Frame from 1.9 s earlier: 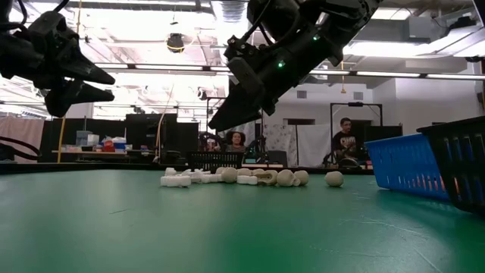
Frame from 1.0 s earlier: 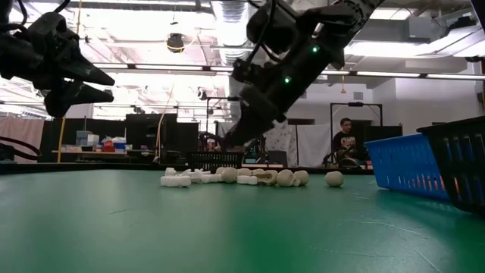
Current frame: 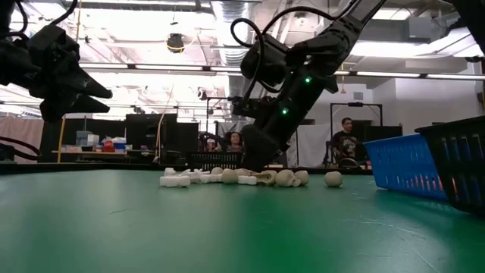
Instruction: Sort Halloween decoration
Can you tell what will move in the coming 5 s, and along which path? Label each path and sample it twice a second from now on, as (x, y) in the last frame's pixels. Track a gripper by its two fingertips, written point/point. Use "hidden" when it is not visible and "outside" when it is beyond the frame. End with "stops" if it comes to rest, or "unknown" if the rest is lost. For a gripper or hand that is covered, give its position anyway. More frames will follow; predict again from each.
small orange decoration: hidden hidden (285, 108) (413, 96) hidden hidden hidden hidden hidden hidden hidden
robot's left gripper: (109, 108)/(111, 96) (109, 108)/(111, 96) (109, 108)/(111, 96) (109, 109)/(110, 96) (109, 109)/(110, 96) (109, 109)/(111, 96) (117, 64)/(114, 49) (113, 74)/(111, 62) (103, 48)/(84, 27) (90, 52)/(67, 27) (97, 59)/(78, 37)
robot's right gripper: (241, 183)/(248, 178) (242, 173)/(242, 173) (281, 109)/(282, 109) (419, 93)/(418, 93) (451, 94)/(448, 96) (453, 93)/(445, 97) (447, 88)/(438, 95) (417, 80)/(408, 87) (263, 16)/(264, 26) (276, 130)/(276, 131) (289, 149)/(286, 149)

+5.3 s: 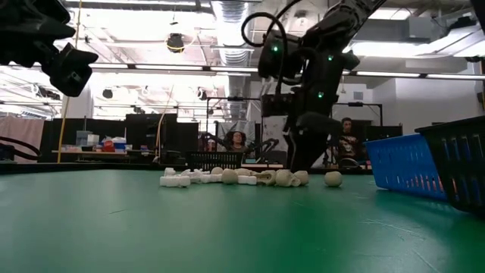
small black decoration: hidden hidden hidden hidden (239, 146) (216, 105) (222, 103) hidden hidden hidden hidden
robot's left gripper: (97, 60)/(79, 38) (100, 62)/(83, 41) (100, 62)/(83, 41) (100, 62)/(83, 41) (100, 63)/(83, 41) (105, 67)/(90, 48) (108, 66)/(95, 46) (107, 66)/(93, 47) stops
robot's right gripper: (292, 182)/(288, 177) (283, 184)/(279, 179) (283, 186)/(281, 183) (277, 181)/(277, 180) (239, 143)/(240, 143) (215, 102)/(217, 102) (221, 100)/(224, 101) (226, 128)/(230, 129) (220, 128)/(231, 132) (236, 121)/(242, 127) (226, 171)/(231, 168)

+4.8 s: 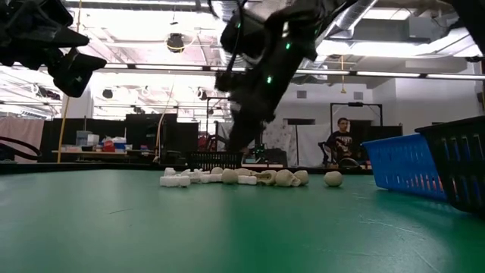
small black decoration: hidden hidden hidden hidden hidden hidden hidden hidden (217, 107) (224, 127) hidden
robot's left gripper: (106, 66)/(92, 47) (105, 72)/(91, 53) (105, 73)/(91, 54) (103, 74)/(90, 55) (104, 73)/(90, 54) (105, 74)/(92, 55) (105, 74)/(93, 56) stops
robot's right gripper: (229, 153)/(233, 152) (234, 175)/(239, 172) (238, 156)/(245, 154) (247, 168)/(256, 163) (256, 184)/(265, 181) (258, 181)/(261, 180) (239, 143)/(242, 143) (224, 99)/(226, 101) (217, 104)/(220, 106) (222, 122)/(228, 124) (217, 121)/(227, 127)

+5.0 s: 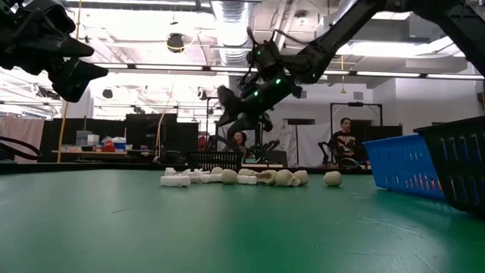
beige miniature skull: (333, 179) (333, 179) (333, 179) (336, 179) (347, 179) (344, 179) (323, 177) (303, 173) (301, 174) (299, 175) hidden
robot's left gripper: (108, 74)/(96, 57) (106, 73)/(93, 55) (105, 74)/(93, 56) (105, 75)/(92, 57) (104, 77)/(92, 59) (105, 78)/(93, 60) (105, 78)/(93, 60) (106, 78)/(94, 61) (104, 83)/(92, 67) stops
robot's right gripper: (217, 121)/(227, 127) (286, 100)/(291, 106) (328, 149)/(326, 148) (328, 171)/(333, 167) (333, 189)/(342, 184) (334, 188)/(336, 187) (305, 172)/(306, 171) (235, 134)/(235, 134) (299, 159)/(303, 158) (298, 174)/(308, 170) (299, 183)/(306, 181)

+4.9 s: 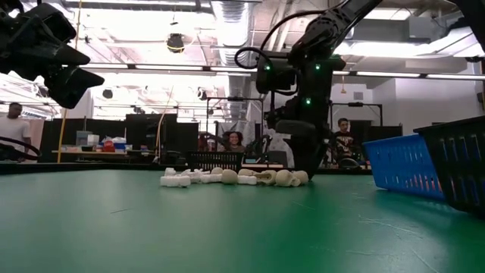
beige miniature skull: (300, 178) (300, 178) (300, 178) (300, 178) (300, 178) (300, 178) (300, 178) (300, 178) (300, 178) (336, 178) (345, 178)
robot's right gripper: (299, 183)/(307, 180) (296, 182)/(302, 181) (294, 181)/(296, 181) (229, 132)/(232, 133) (219, 131)/(223, 132) (220, 131)/(231, 135) (279, 103)/(286, 107) (293, 147)/(302, 147) (291, 166)/(300, 165) (292, 187)/(301, 185) (304, 142)/(309, 143)

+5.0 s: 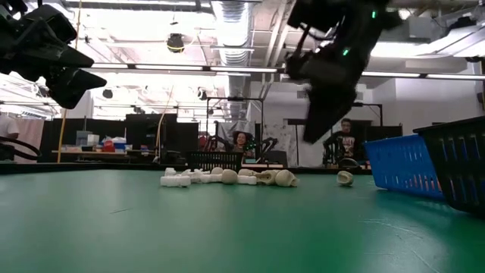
beige miniature skull: (345, 178) (345, 178) (345, 178) (345, 178) (342, 177) (337, 173) (332, 174) (326, 177) (321, 179) (318, 179) (315, 178)
robot's right gripper: (304, 142)/(309, 143) (343, 156)/(342, 157) (346, 168)/(346, 169) (345, 174)/(345, 174) (346, 180)/(347, 180) (341, 179)/(341, 179) (299, 154)/(299, 154) (318, 160)/(314, 162) (323, 186)/(324, 185) (318, 189)/(320, 187) (316, 186)/(317, 185)

